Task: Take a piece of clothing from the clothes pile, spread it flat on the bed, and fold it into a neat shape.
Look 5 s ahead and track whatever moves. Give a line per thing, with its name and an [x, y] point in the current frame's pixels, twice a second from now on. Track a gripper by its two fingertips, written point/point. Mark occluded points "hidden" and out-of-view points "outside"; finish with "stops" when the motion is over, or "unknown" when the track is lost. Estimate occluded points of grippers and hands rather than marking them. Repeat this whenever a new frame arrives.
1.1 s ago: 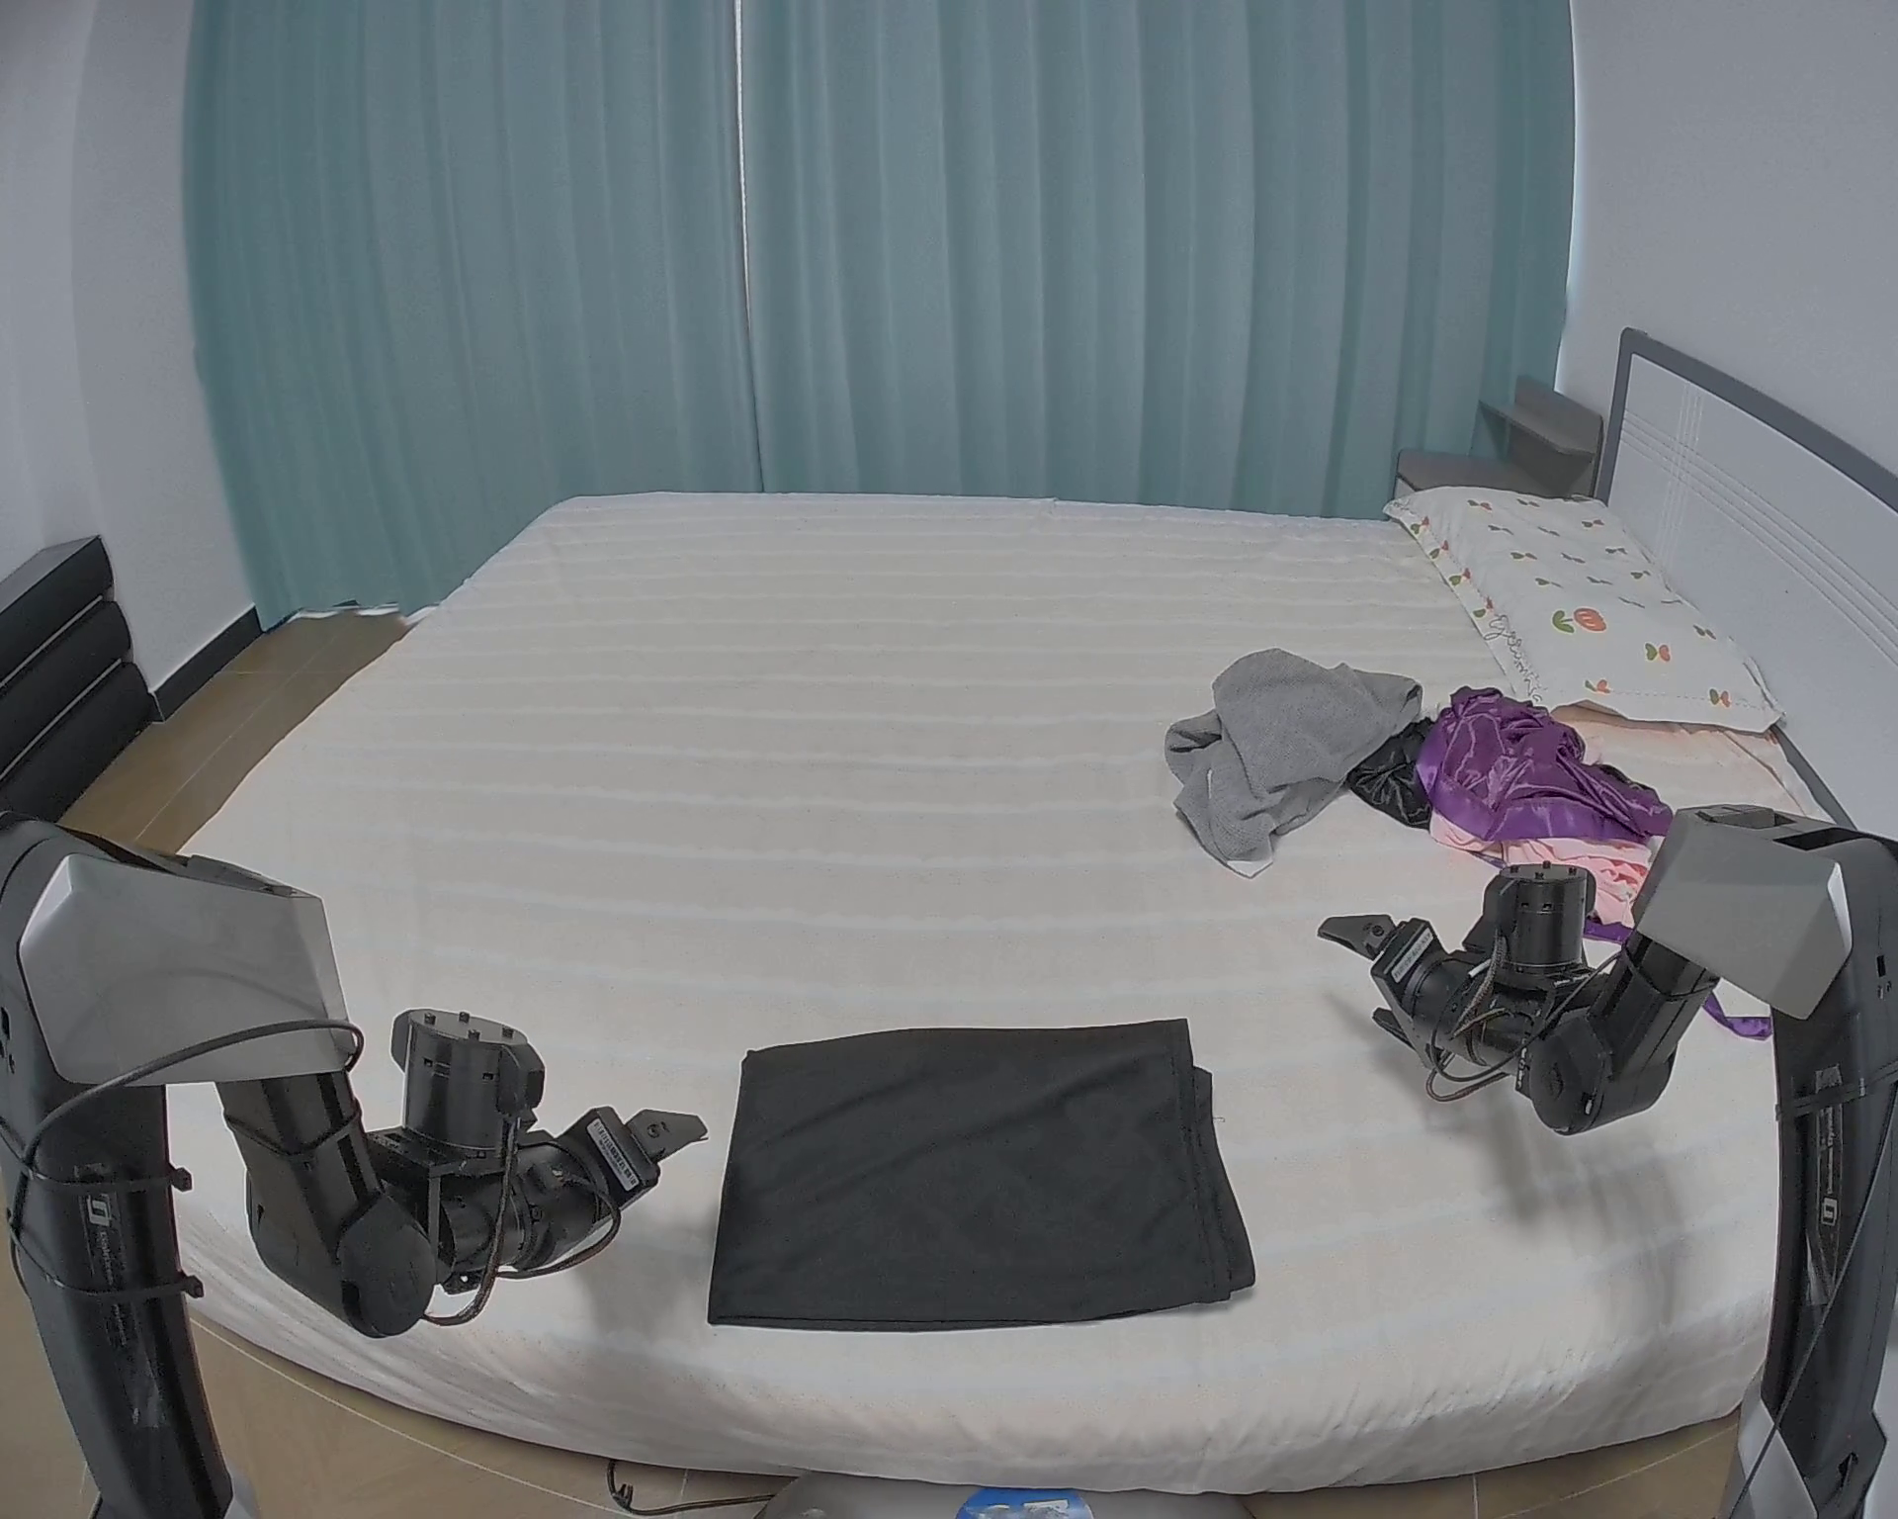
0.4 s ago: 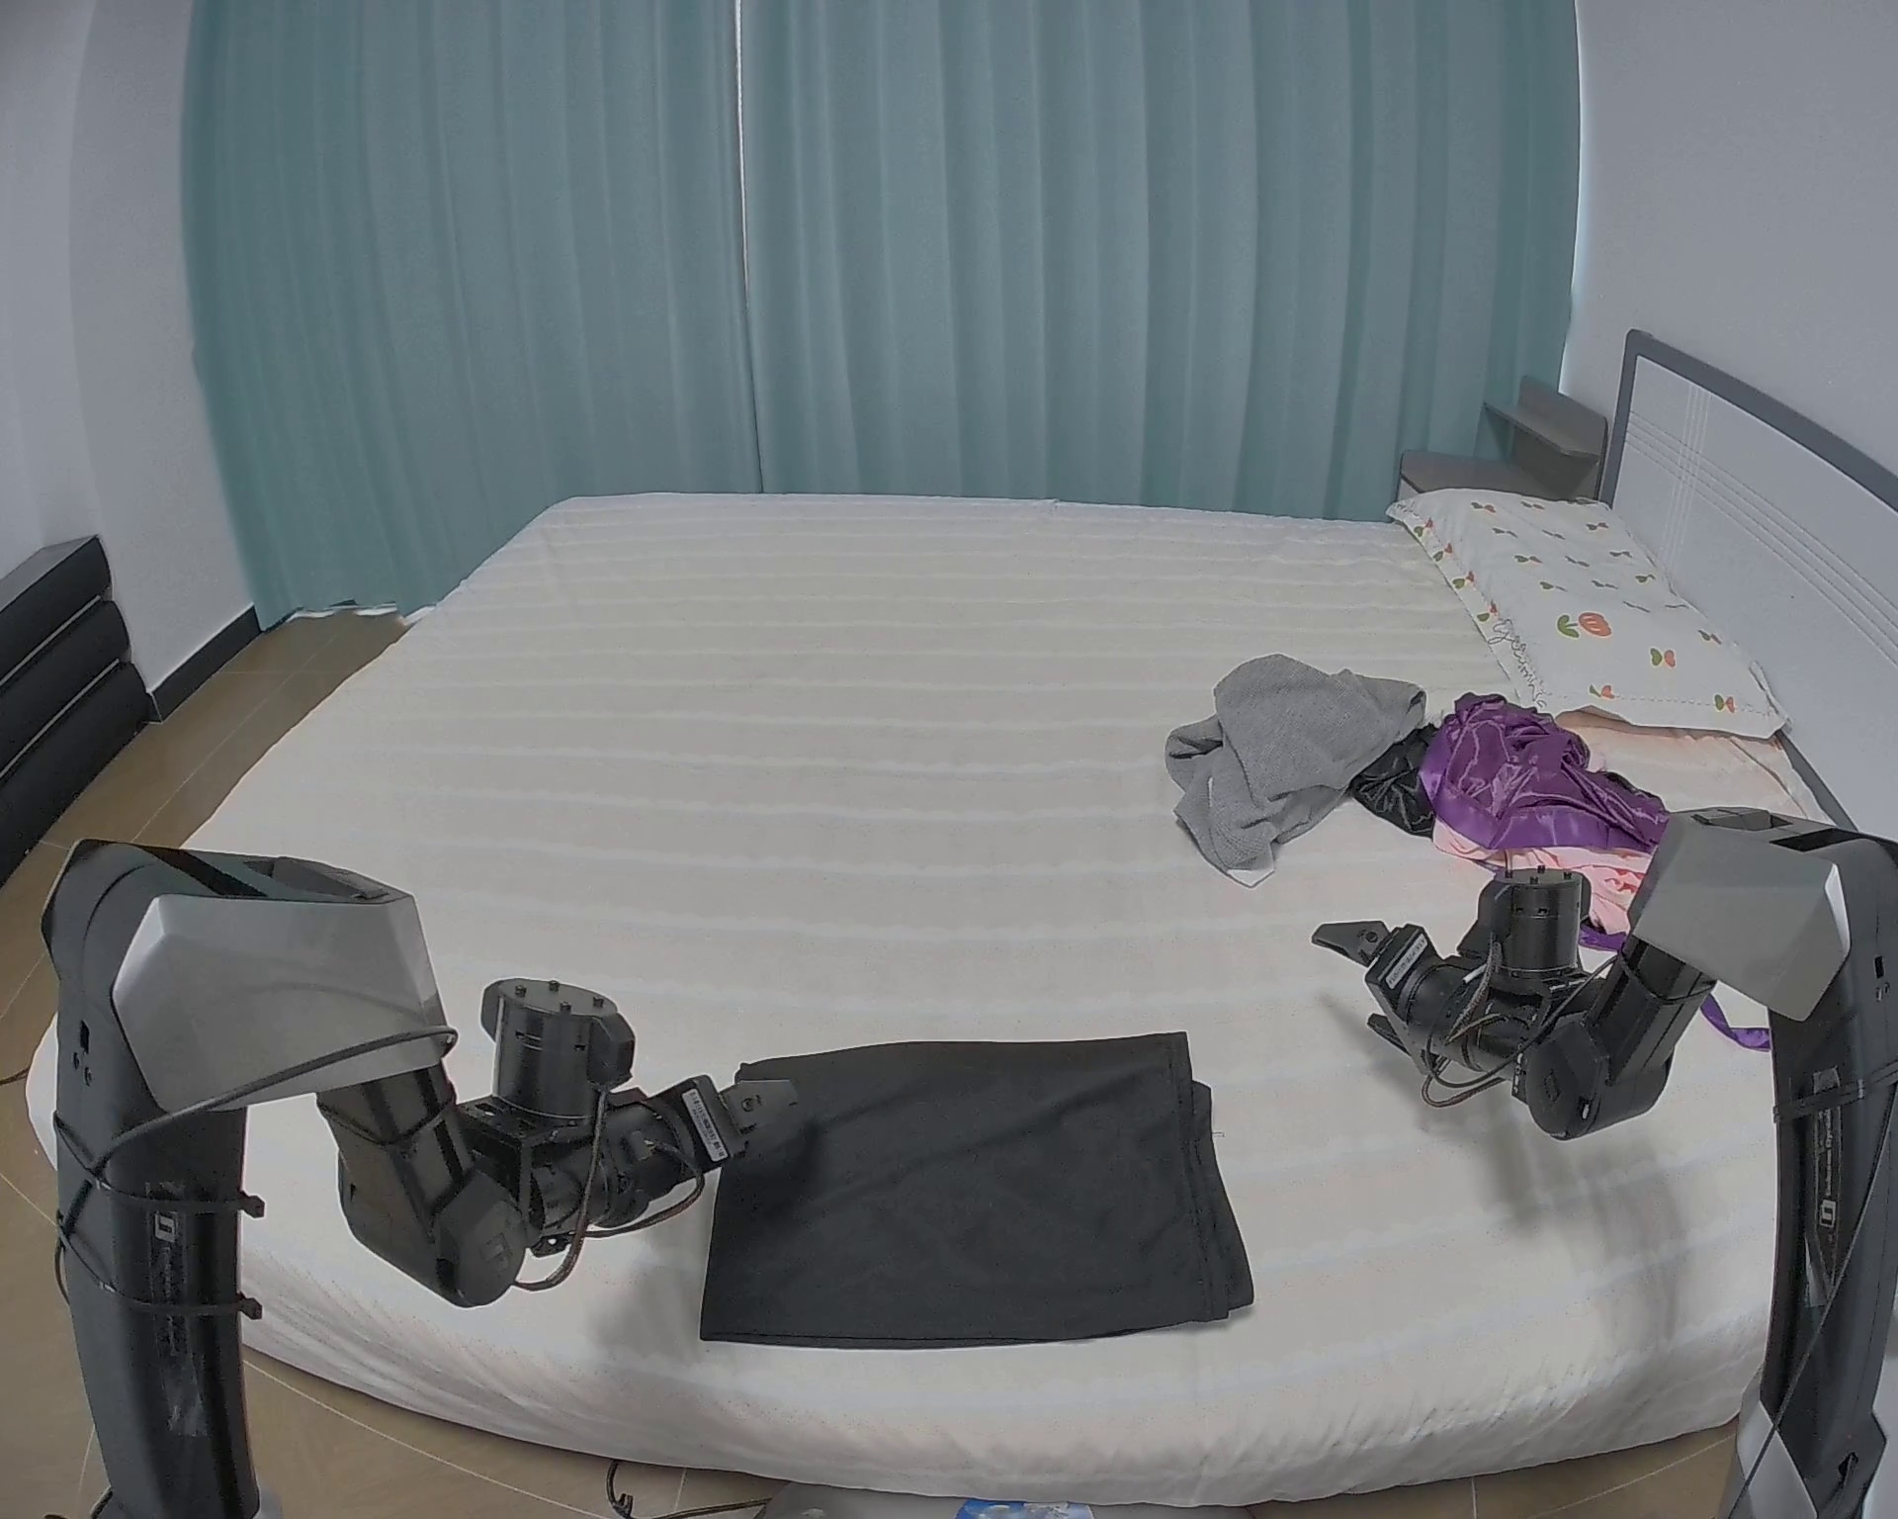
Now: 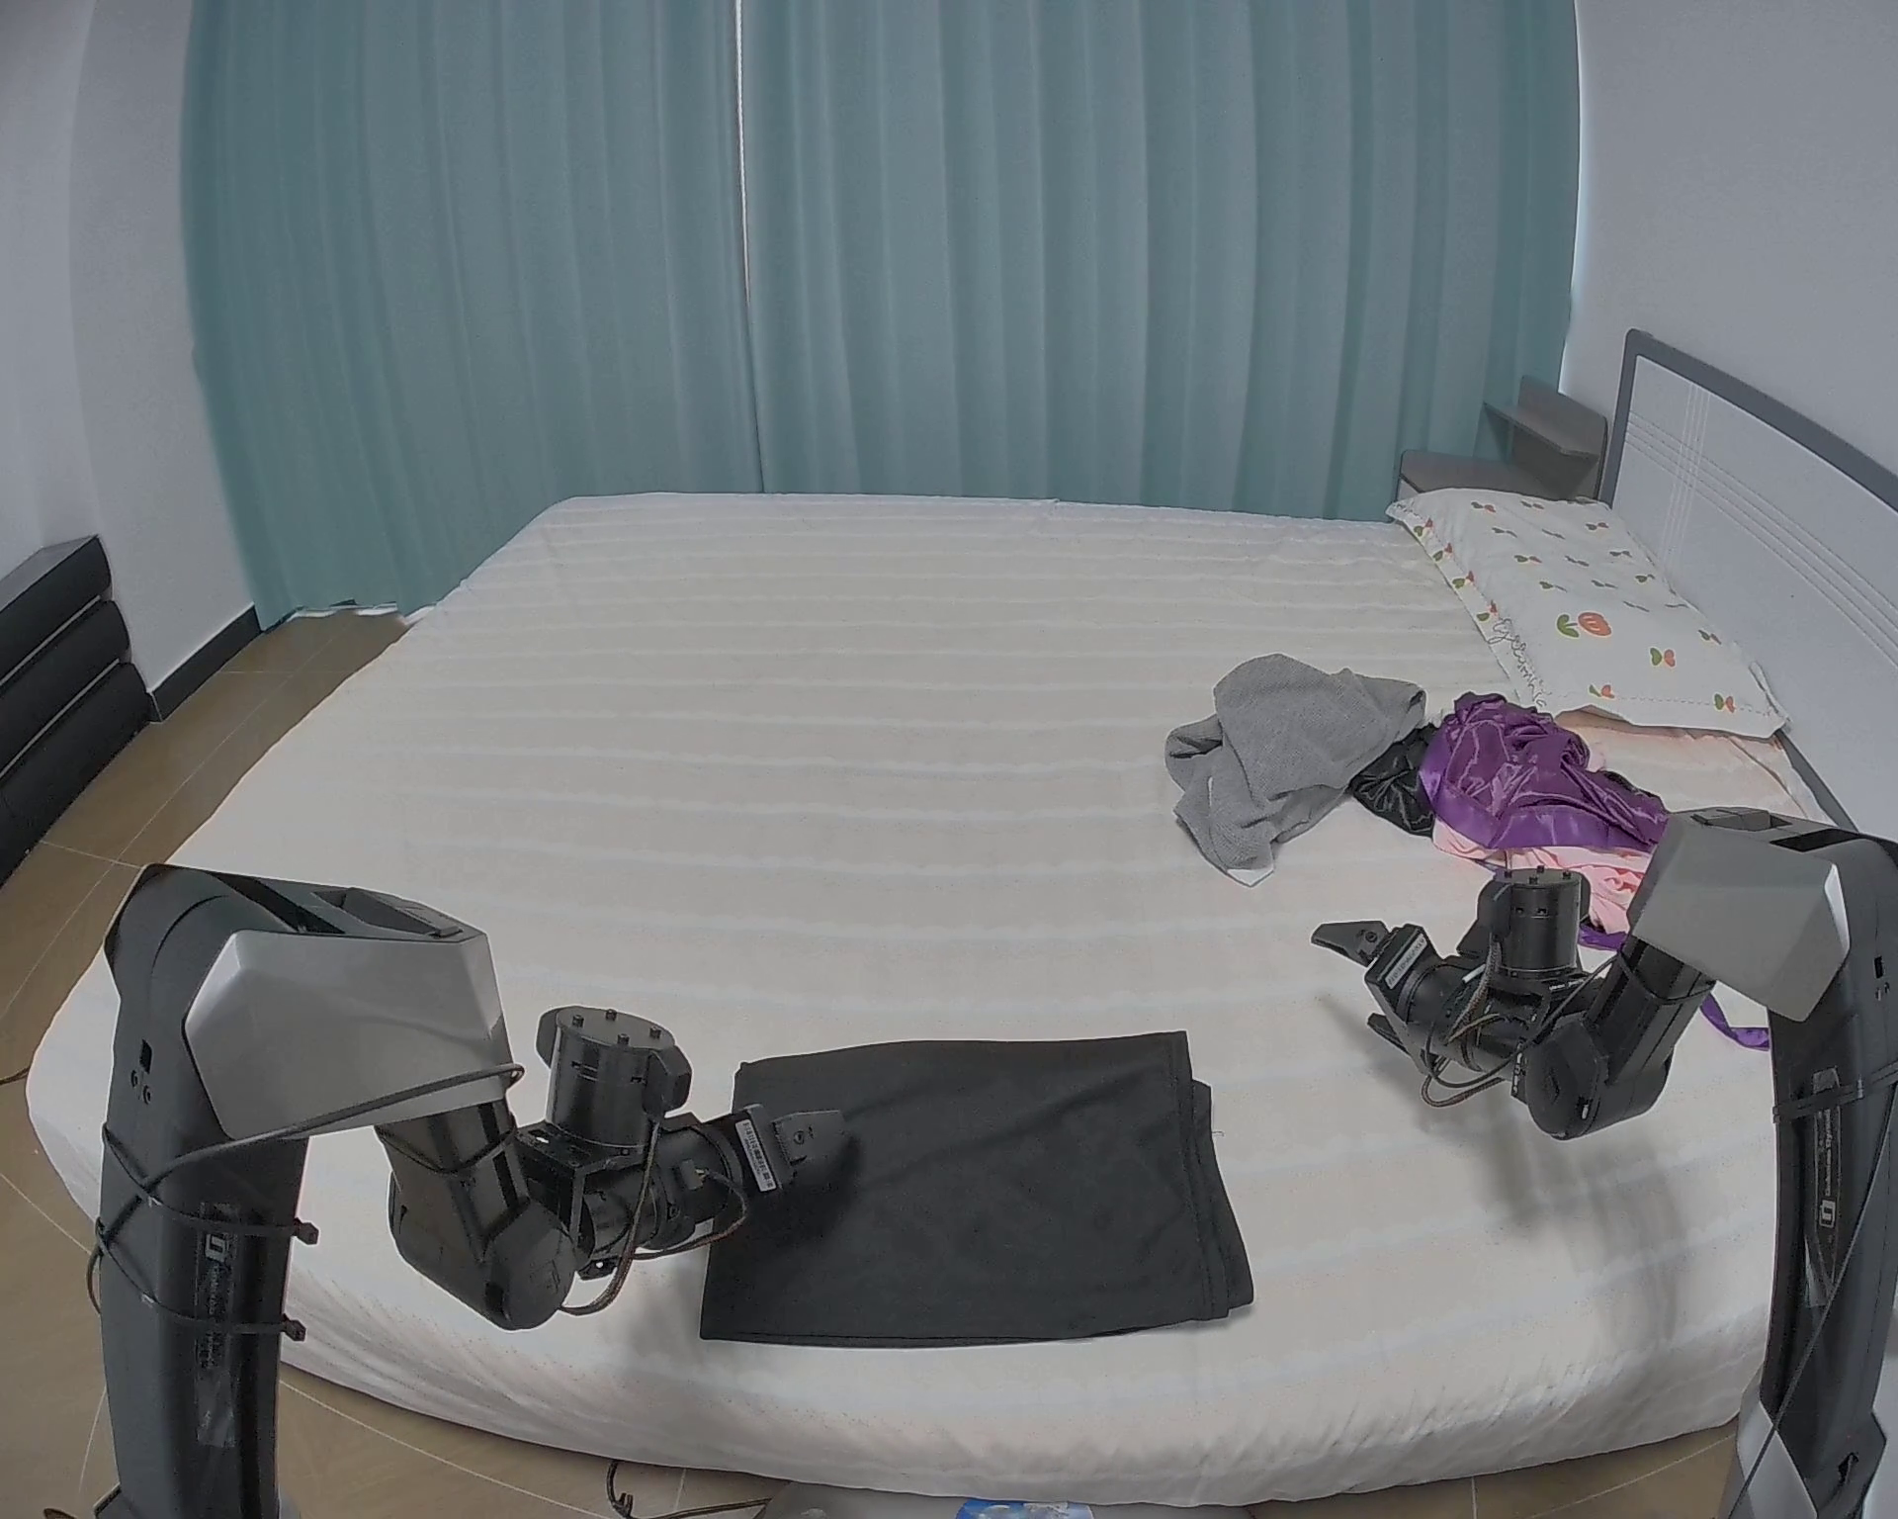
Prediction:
folded black garment: [970, 1193] [970, 1193] [967, 1193] [964, 1190] [961, 1190] [962, 1174] [963, 1154] stops
robot's left gripper: [718, 1156]/[830, 1120] [711, 1166]/[826, 1130] [762, 1152]/[770, 1149] [759, 1142]/[767, 1138] [751, 1143]/[760, 1140] [756, 1130]/[764, 1127] [753, 1115]/[761, 1111] [744, 1110]/[753, 1107] [735, 1103]/[744, 1099] [728, 1099]/[736, 1095] [723, 1084]/[730, 1080]

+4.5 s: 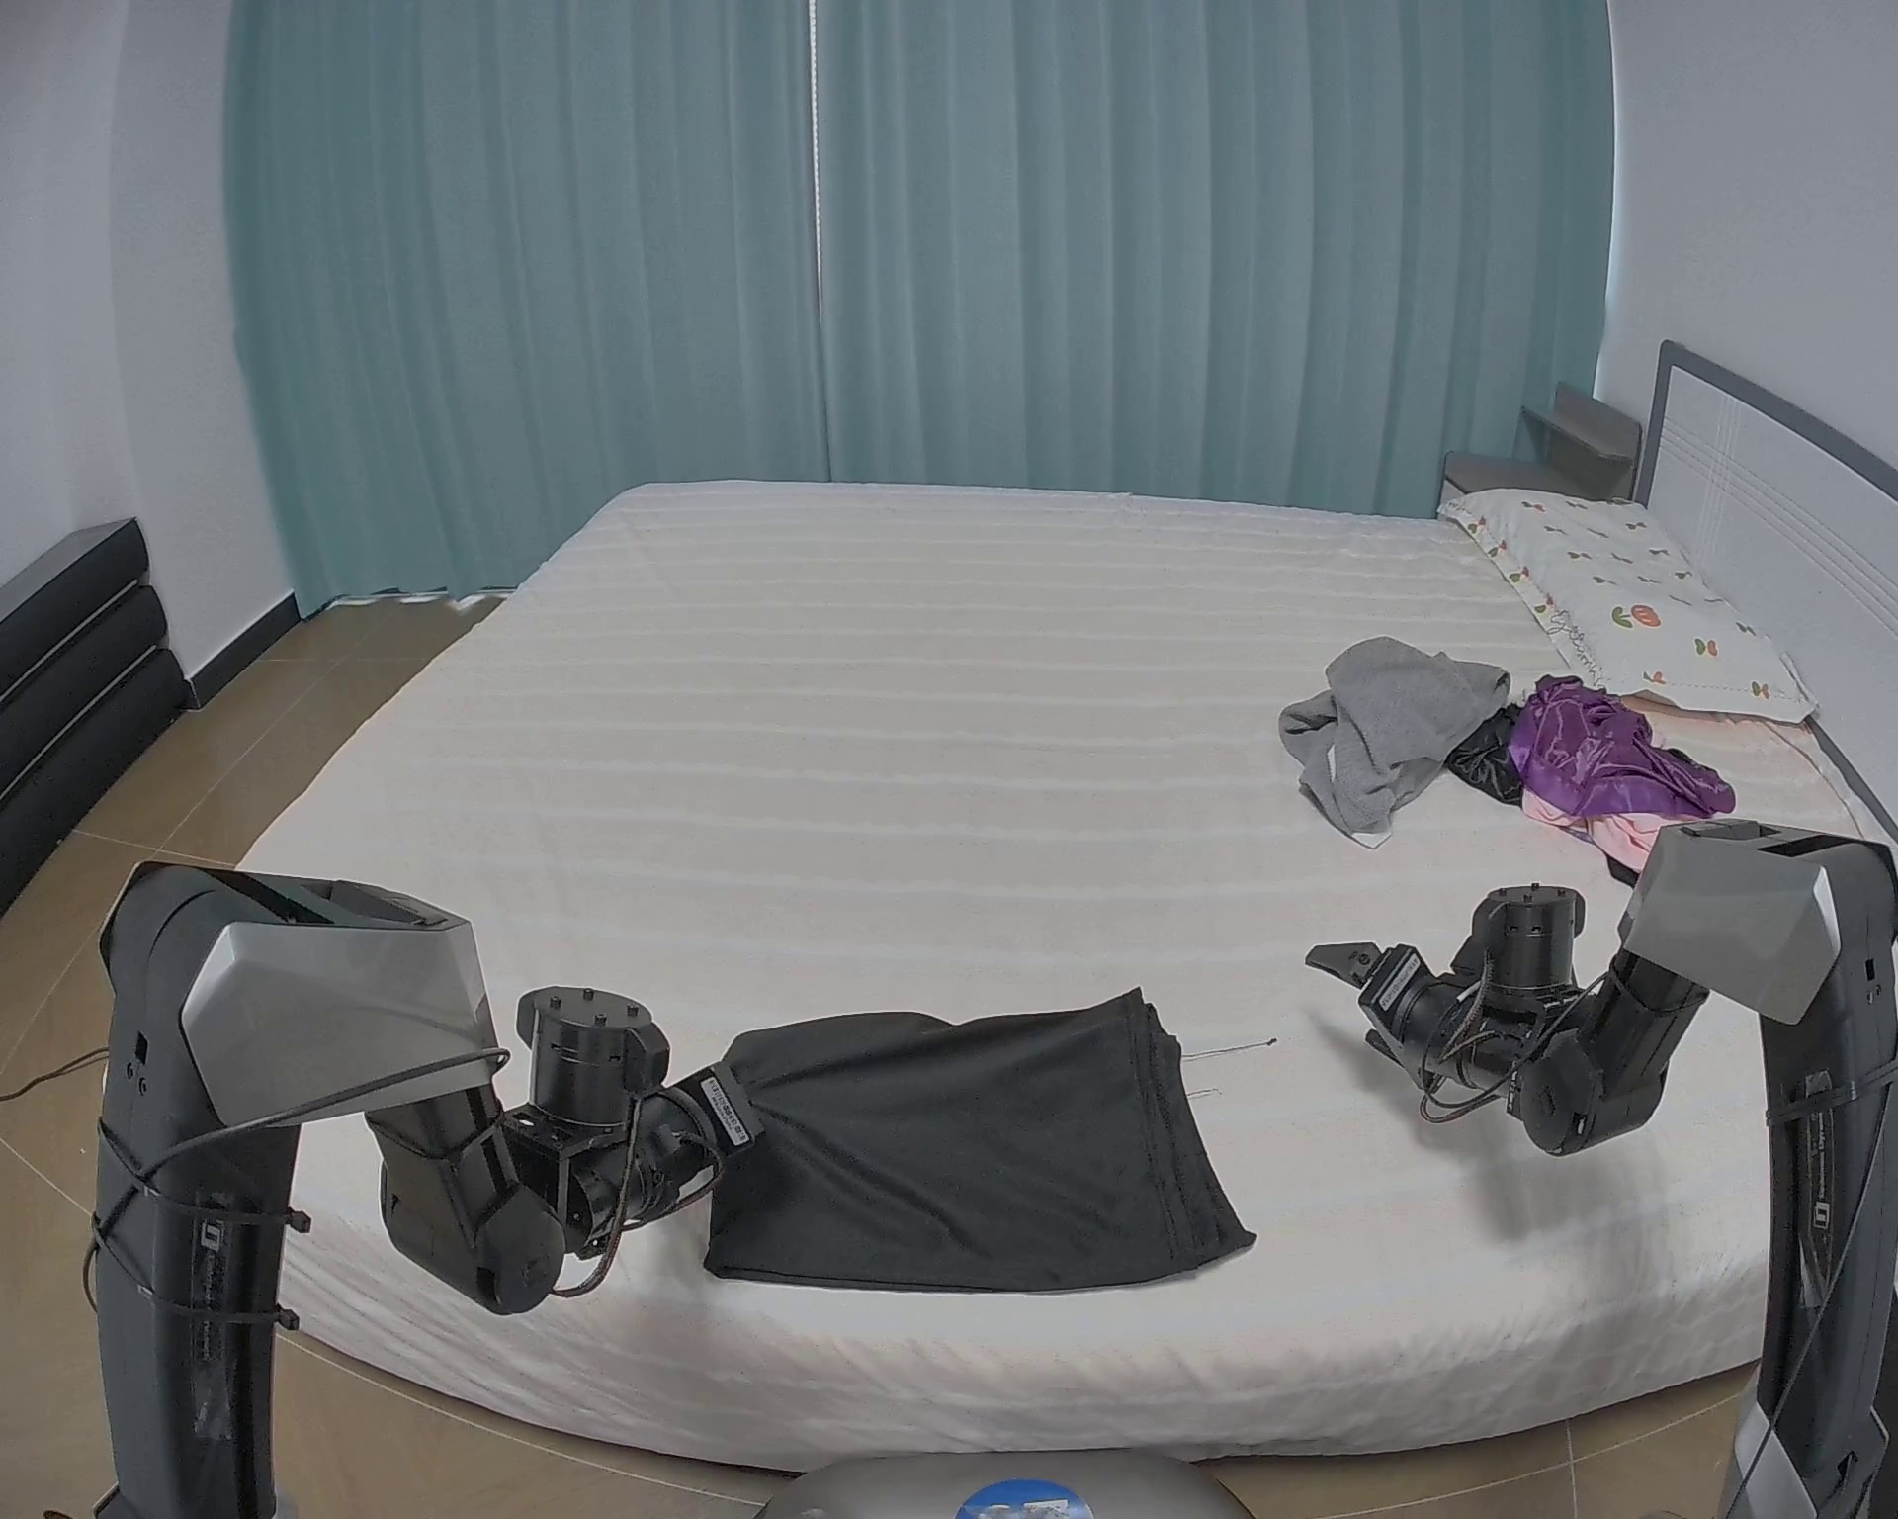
robot's left gripper: [728, 1099]/[736, 1095] [723, 1084]/[730, 1080] [724, 1077]/[731, 1073] [719, 1095]/[741, 1084] [671, 1120]/[771, 1059] [554, 1132]/[629, 1043] [416, 1092]/[480, 983] [209, 1021]/[278, 916] [44, 1092]/[115, 1039] outside outside/[31, 1186]
robot's right gripper: [1315, 960]/[1372, 1036] [1312, 964]/[1370, 1040] [1311, 964]/[1369, 1040] [1311, 966]/[1370, 1041] [1310, 967]/[1369, 1042] [1336, 972]/[1400, 1045] [1473, 935]/[1544, 1009] [1652, 878]/[1720, 935] [1748, 1040]/[1821, 1039] [1843, 1216]/outside outside

